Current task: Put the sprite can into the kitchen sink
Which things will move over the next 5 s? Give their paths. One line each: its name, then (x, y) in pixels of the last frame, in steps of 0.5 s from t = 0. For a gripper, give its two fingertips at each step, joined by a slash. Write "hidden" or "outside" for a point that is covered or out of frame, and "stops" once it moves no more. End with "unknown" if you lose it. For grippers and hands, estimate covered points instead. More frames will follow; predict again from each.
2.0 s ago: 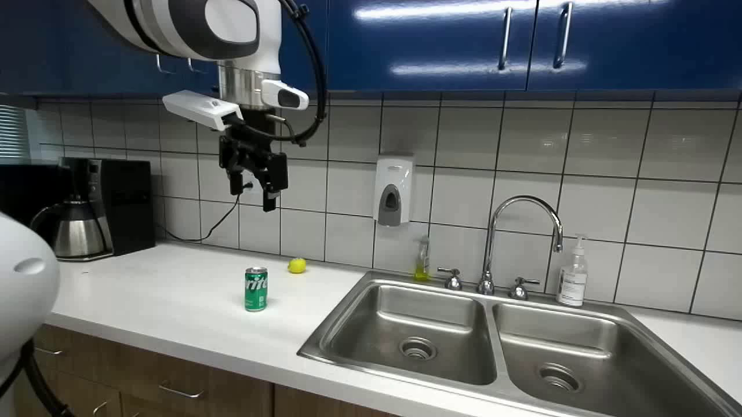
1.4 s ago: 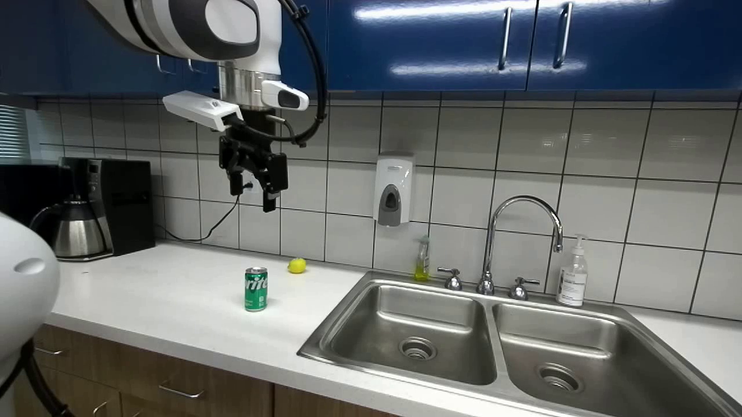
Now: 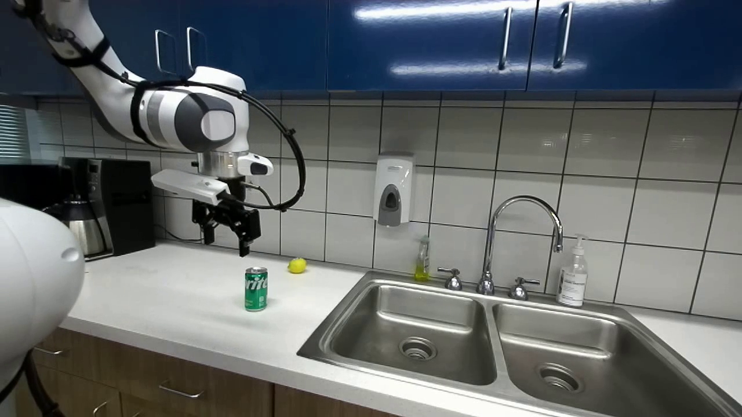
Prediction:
gripper: (245, 254)/(211, 244) (247, 263)/(214, 255) (255, 266)/(223, 261) (268, 266)/(237, 263) (270, 271)/(239, 269) (263, 274)/(232, 271) (264, 279)/(234, 276) (267, 279)/(237, 276) (271, 281)/(242, 278) (272, 284)/(252, 283) (276, 285)/(257, 284)

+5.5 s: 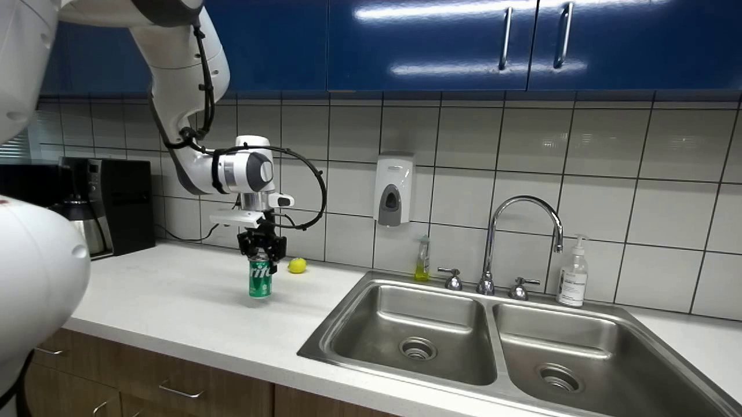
green Sprite can: (260, 277) (272, 271) (285, 266) (299, 264) (300, 264) (301, 265) (315, 271) (344, 281) (372, 295) (386, 312) (394, 329)
gripper: (274, 272)/(256, 270) (284, 257)/(266, 254) (298, 261)/(281, 258) (313, 260)/(297, 256) (313, 260)/(298, 256) (313, 261)/(297, 257) (328, 268)/(313, 264) (357, 278)/(342, 272) (385, 293)/(370, 287) (401, 309)/(386, 302) (407, 327)/(392, 319)

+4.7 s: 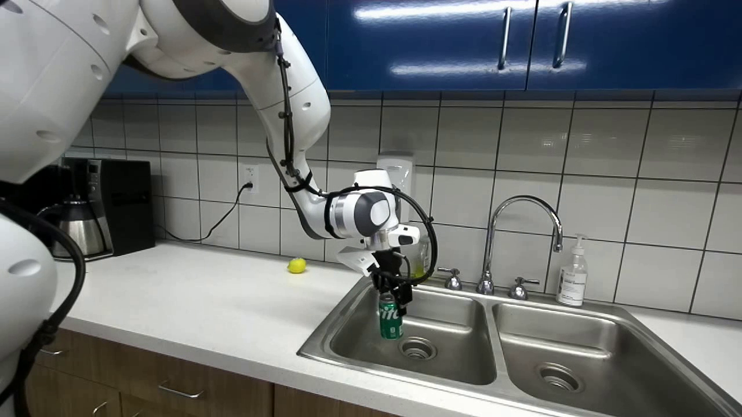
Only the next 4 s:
green Sprite can: (391, 317) (395, 335) (397, 351) stops
gripper: (403, 315)/(389, 307) (408, 334)/(394, 325) (409, 353)/(395, 343) (411, 355)/(397, 345) (415, 351)/(395, 337) (416, 333)/(396, 321) (418, 315)/(396, 305) (398, 299)/(374, 291) (377, 299)/(350, 292)

